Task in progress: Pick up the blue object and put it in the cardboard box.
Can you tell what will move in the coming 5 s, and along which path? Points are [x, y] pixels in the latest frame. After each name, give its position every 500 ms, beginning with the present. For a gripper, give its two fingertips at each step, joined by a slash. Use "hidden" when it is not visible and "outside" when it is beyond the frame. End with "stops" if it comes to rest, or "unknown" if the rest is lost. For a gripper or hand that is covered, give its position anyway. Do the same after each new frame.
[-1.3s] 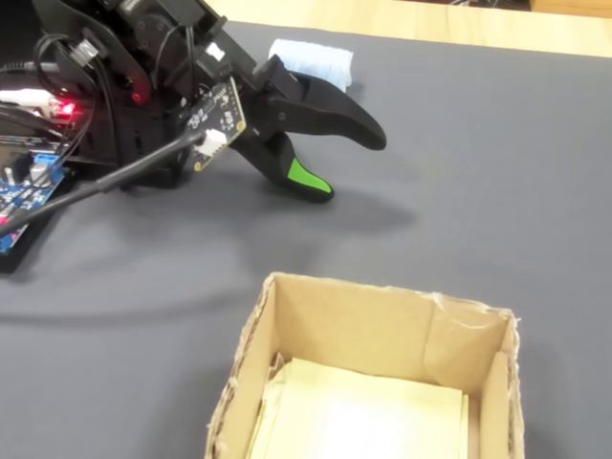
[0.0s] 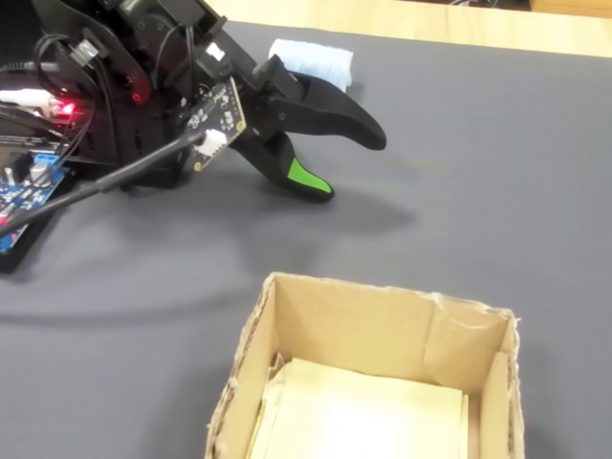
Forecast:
light blue yarn spool: [310, 67] [310, 67] [310, 67] [310, 67] [310, 67] [310, 67] [310, 67] [311, 67] [319, 66] [327, 65] [380, 38]
black robot gripper: [331, 195]/[382, 145] [331, 195]/[382, 145] [331, 195]/[382, 145] [331, 196]/[382, 146] [317, 186]/[380, 147] [298, 114]/[358, 66] [315, 72]/[334, 73] [331, 41]/[317, 80] [345, 54]/[330, 86] [359, 66]/[343, 91] [381, 63]/[403, 40]

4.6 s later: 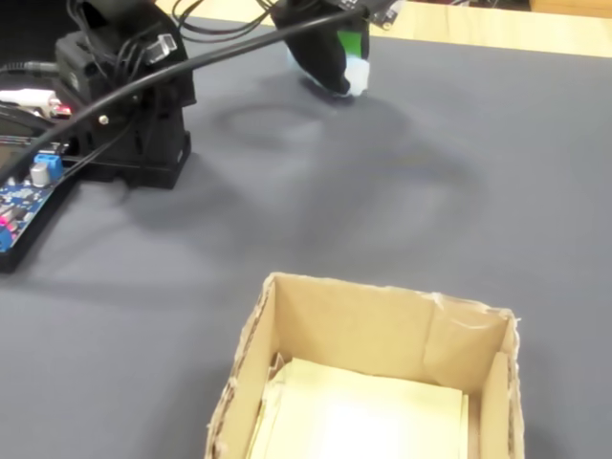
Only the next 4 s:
light blue yarn spool: [329, 65] [393, 32] [451, 62] [437, 121] [414, 200] [385, 294] [356, 387] [357, 385] [359, 382]
black robot gripper: [361, 69]/[345, 92] [386, 62]/[418, 27] [419, 112]/[461, 86] [374, 169]/[401, 158] [363, 204]/[393, 191] [376, 224]/[419, 198] [388, 245]/[446, 205] [360, 221]/[419, 181] [331, 198]/[392, 157]

